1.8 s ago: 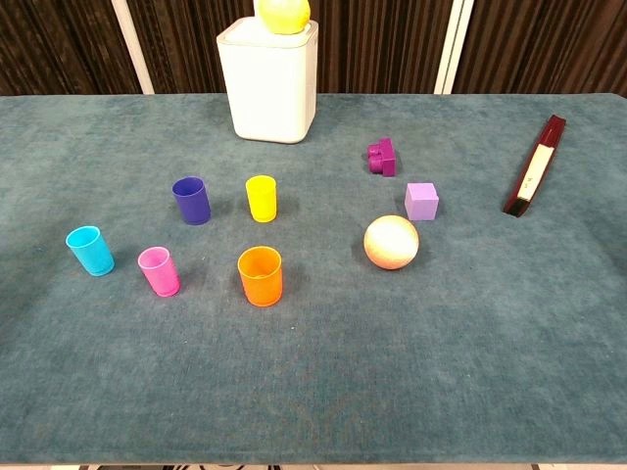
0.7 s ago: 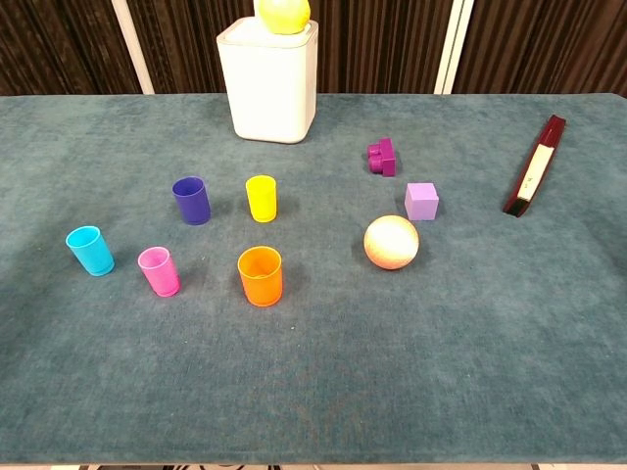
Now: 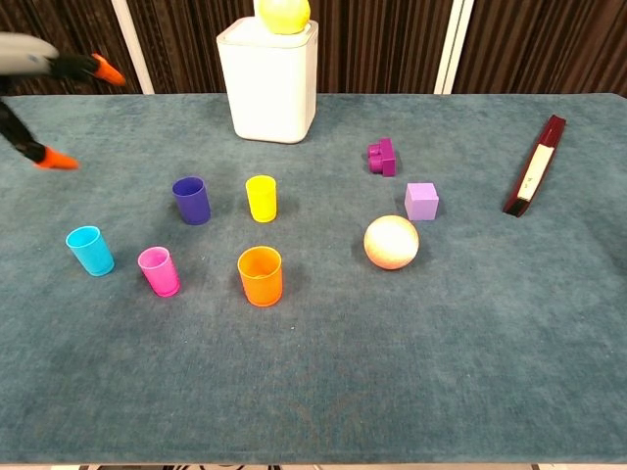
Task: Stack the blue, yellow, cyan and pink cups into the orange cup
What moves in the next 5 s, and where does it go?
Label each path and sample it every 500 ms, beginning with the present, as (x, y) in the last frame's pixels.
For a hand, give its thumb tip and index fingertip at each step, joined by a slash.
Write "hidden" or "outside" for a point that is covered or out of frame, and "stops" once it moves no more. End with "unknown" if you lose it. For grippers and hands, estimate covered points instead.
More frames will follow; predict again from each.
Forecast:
dark blue cup: (192, 201) (192, 201) (192, 201) (192, 201) (192, 201) (192, 203) (212, 172) (210, 141) (229, 198) (241, 228) (252, 241)
robot hand: (76, 164)/(123, 82) (139, 194)/(177, 125) (180, 214)/(208, 161) (184, 219)/(204, 178) (186, 220)/(201, 187) (191, 216)/(204, 193) (212, 185)/(228, 161) (206, 157)/(229, 131) (224, 215)/(251, 189) (235, 245)/(262, 221) (247, 257)/(273, 233)

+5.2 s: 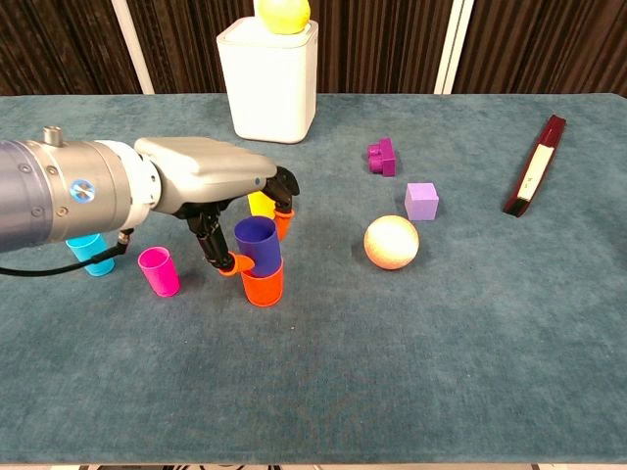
dark blue cup: (259, 246) (260, 263) (260, 274) stops
yellow cup: (262, 199) (262, 199) (262, 199) (262, 199) (262, 199) (261, 199) (254, 197) (257, 184) (262, 169) (252, 211) (252, 242)
robot hand: (253, 262)/(279, 238) (252, 251)/(293, 209) (251, 206)/(298, 144) (239, 172)/(272, 128) (241, 200)/(268, 164) (258, 214)/(276, 191) (252, 205)/(266, 189) (255, 192)/(272, 175) (257, 176)/(278, 161) (243, 218)/(271, 205) (243, 250)/(272, 235)

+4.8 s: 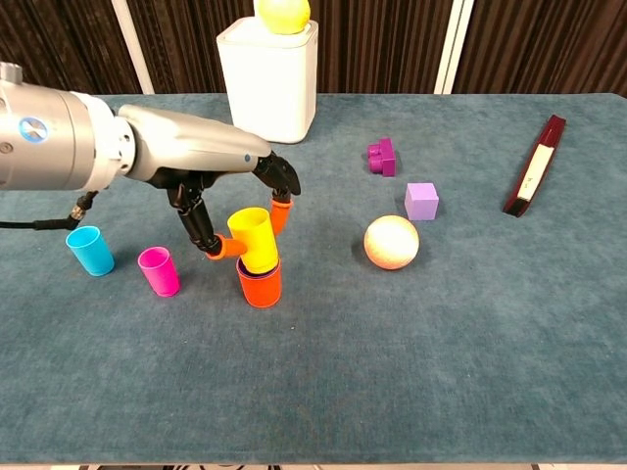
yellow cup: (254, 240) (248, 244) (246, 250) (253, 263) (259, 273) stops
cyan cup: (90, 251) (90, 251) (90, 251) (90, 251) (90, 251) (90, 251) (90, 251) (90, 251) (98, 239) (129, 218) (191, 211)
robot hand: (245, 248)/(274, 233) (240, 253)/(268, 238) (236, 258)/(270, 240) (173, 228)/(220, 191) (109, 208)/(164, 159) (52, 236)/(101, 195) (61, 249)/(102, 218) (72, 251)/(101, 231) (83, 239)/(108, 221) (112, 218)/(138, 198) (172, 209)/(201, 190)

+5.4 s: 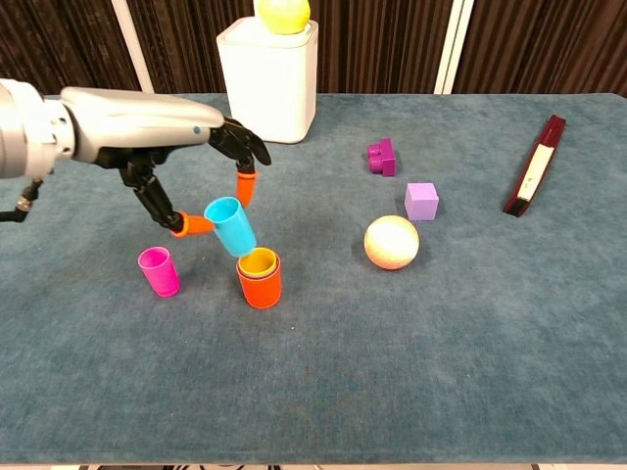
cyan cup: (230, 226) (248, 238) (250, 251) (260, 270) stops
pink cup: (159, 271) (159, 271) (159, 271) (159, 271) (159, 271) (159, 271) (158, 271) (156, 272) (172, 256) (193, 236) (247, 225)
robot hand: (213, 225)/(242, 207) (232, 237)/(260, 217) (233, 250)/(270, 226) (209, 241)/(271, 194) (147, 255)/(204, 216) (131, 269)/(175, 243) (133, 272)/(167, 253) (137, 271)/(162, 257) (153, 254)/(178, 240) (172, 233)/(198, 217) (228, 224)/(253, 207)

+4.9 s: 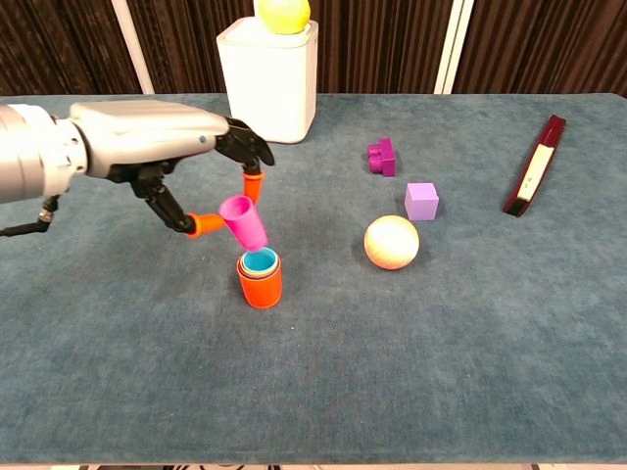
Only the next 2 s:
pink cup: (244, 222) (260, 238) (250, 250) (260, 270) (260, 270)
robot hand: (224, 221)/(250, 204) (241, 235)/(265, 218) (227, 246)/(260, 220) (198, 235)/(265, 165) (123, 143)/(187, 51)

